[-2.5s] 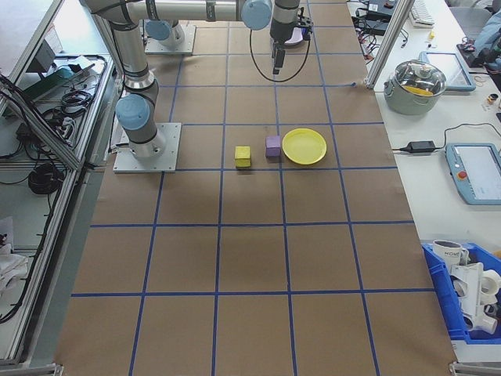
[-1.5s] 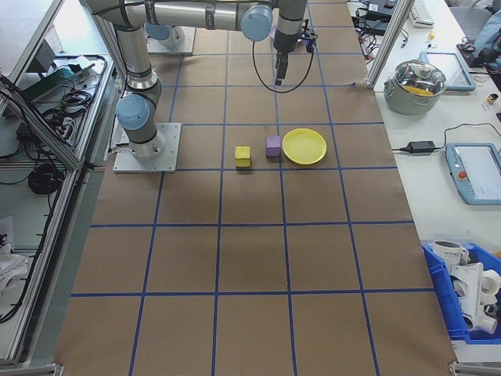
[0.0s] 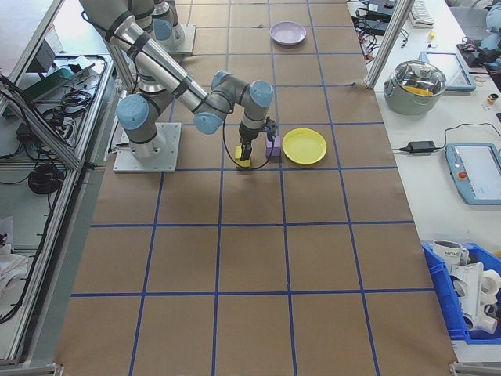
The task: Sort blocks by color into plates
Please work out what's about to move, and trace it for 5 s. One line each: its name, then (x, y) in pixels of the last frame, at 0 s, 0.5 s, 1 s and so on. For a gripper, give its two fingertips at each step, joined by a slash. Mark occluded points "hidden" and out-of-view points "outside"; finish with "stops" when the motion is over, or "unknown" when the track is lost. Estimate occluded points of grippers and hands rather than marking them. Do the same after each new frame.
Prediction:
yellow block: (243, 157) (247, 154) (251, 150) (268, 145) (294, 138) (299, 141) stops
purple block: (273, 146) (273, 146) (273, 146) (273, 146) (273, 146) (273, 146) (273, 146) (273, 146) (273, 145) (271, 139) (269, 133)
left gripper: (244, 161)/(244, 152) (249, 159)/(249, 150) (253, 157)/(253, 148) (269, 152)/(269, 143) (295, 144)/(295, 136) (301, 146)/(300, 138) (297, 148)/(297, 139) (286, 149)/(285, 141) (277, 149)/(276, 140) (273, 144)/(273, 136) (270, 139)/(270, 131)

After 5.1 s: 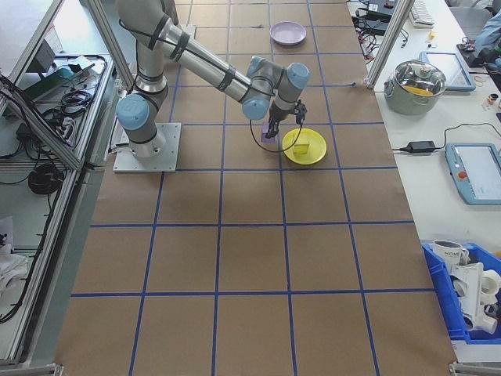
purple block: (268, 132) (262, 95) (258, 77) (255, 68) (255, 69) (254, 70) (254, 70) (254, 70) (254, 70) (255, 68) (256, 64)
left gripper: (269, 138)/(269, 130) (262, 100)/(262, 93) (258, 80)/(258, 74) (258, 70)/(257, 64) (263, 69)/(263, 64) (264, 74)/(263, 68) (263, 79)/(262, 74) (260, 77)/(259, 72) (257, 75)/(256, 71) stops

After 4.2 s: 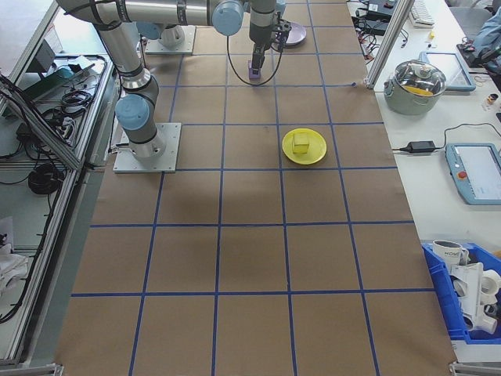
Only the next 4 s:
purple block: (254, 70) (255, 66) (257, 63) (268, 44) (281, 31) (291, 26) (295, 26) stops
right gripper: (255, 70)/(255, 63) (256, 67)/(256, 61) (257, 63)/(257, 58) (268, 45)/(268, 40) (281, 32)/(281, 26) (290, 27)/(290, 22) (293, 22)/(293, 17) (290, 18)/(290, 13) outside

